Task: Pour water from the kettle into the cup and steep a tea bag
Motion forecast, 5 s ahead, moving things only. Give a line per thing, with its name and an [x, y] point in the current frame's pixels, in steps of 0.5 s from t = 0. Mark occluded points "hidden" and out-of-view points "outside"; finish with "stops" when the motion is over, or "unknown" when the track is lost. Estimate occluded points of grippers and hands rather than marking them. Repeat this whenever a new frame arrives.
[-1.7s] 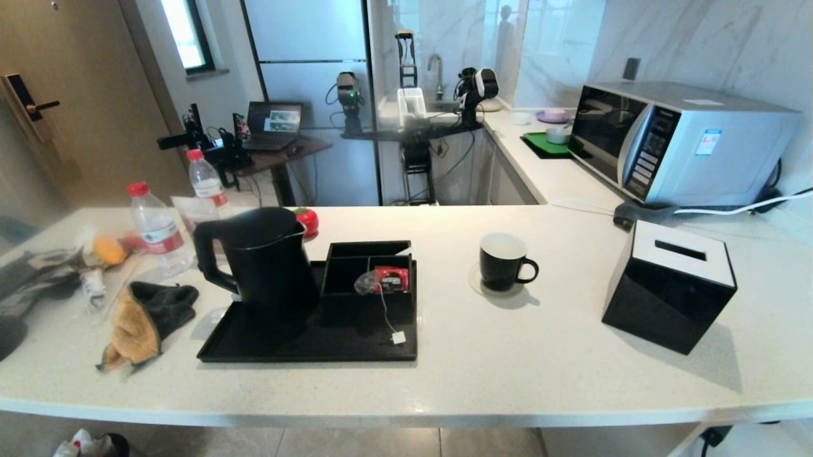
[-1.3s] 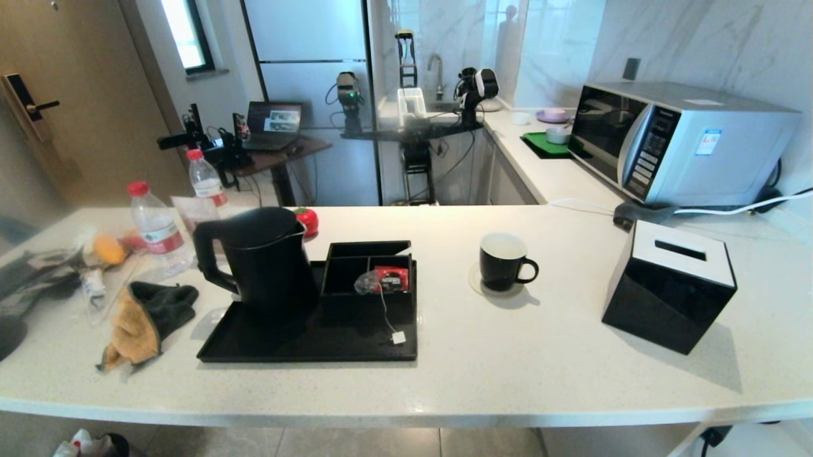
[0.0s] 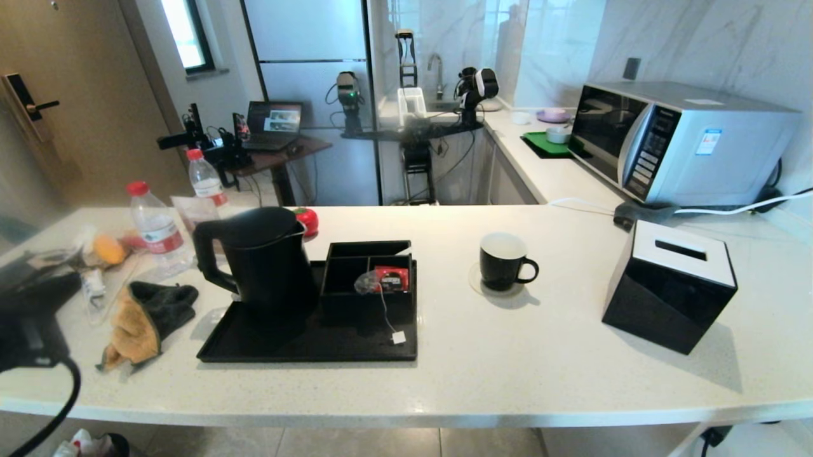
robot's left gripper: [43, 284] [121, 264] [164, 272] [182, 273] [191, 266] [204, 256] [203, 244] [202, 234] [205, 231] [204, 226] [206, 224]

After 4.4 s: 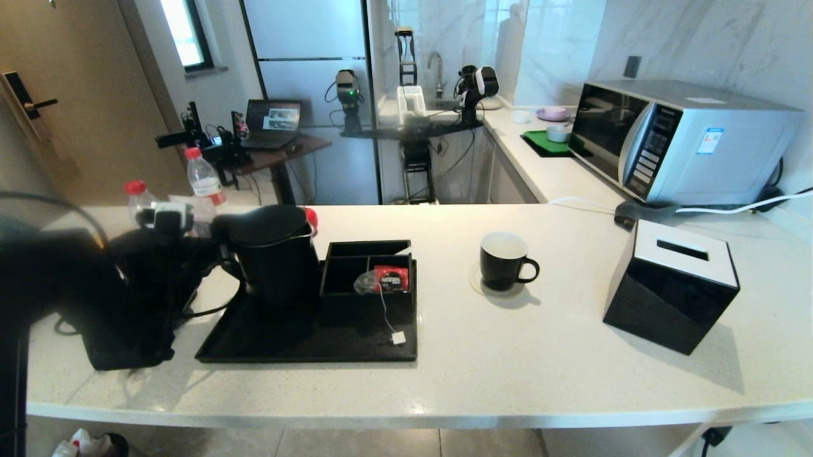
black electric kettle: [271, 259] [271, 258] [272, 256] [273, 255] [275, 249] [273, 249] [271, 246] [260, 229] [252, 210] [255, 192] [247, 194]
robot's left gripper: [204, 227] [205, 223] [210, 218] [213, 219] [214, 222] [216, 225] [210, 218] [190, 204] [169, 175] [170, 148] [157, 156]

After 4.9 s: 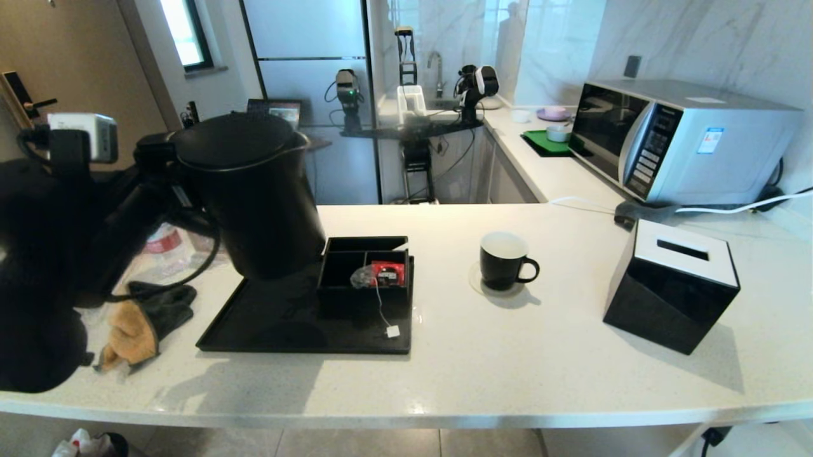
black electric kettle: [248, 189] [244, 218] [241, 227] [240, 228] [242, 228] [238, 219] [251, 211] [284, 200] [320, 196] [346, 206] [367, 216]
black tray: [310, 307] [310, 307] [310, 307] [302, 307] [266, 306] [254, 304] stops
black compartment box: [363, 274] [363, 274] [363, 274] [355, 274] [319, 273] [306, 272] stops
robot's left gripper: [157, 151] [156, 182] [154, 188] [152, 188] [150, 185] [145, 179] [162, 159] [208, 148] [256, 144] [295, 158] [313, 170]

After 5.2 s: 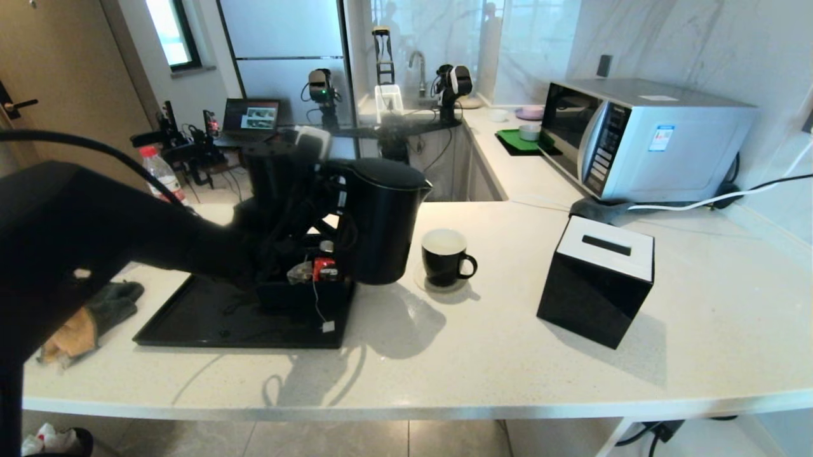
black electric kettle: [373, 220] [378, 223] [379, 225] [379, 227] [380, 228] [374, 227] [368, 226] [365, 225] [361, 225] [357, 225] [354, 226]
black tray: [255, 302] [255, 302] [255, 302] [254, 302] [253, 302] [245, 303] [238, 303] [234, 304] [230, 304] stops
black compartment box: [307, 270] [307, 270] [307, 270] [306, 270] [305, 270] [298, 270] [291, 270] [288, 270] [285, 270] stops
robot's left gripper: [318, 170] [327, 172] [333, 173] [332, 177] [329, 179] [325, 177] [316, 176] [313, 176] [307, 175] [302, 174] [297, 177]

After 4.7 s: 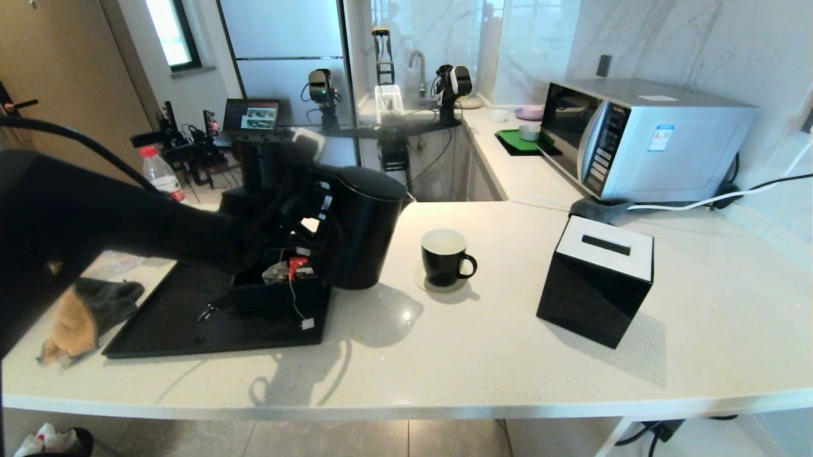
black electric kettle: [354, 225] [356, 226] [368, 220] [371, 225] [371, 227] [373, 224] stops
robot's left gripper: [299, 177] [302, 177] [320, 168] [326, 172] [328, 172] [334, 168] [337, 171] [340, 166] [342, 166] [349, 164] [353, 163]

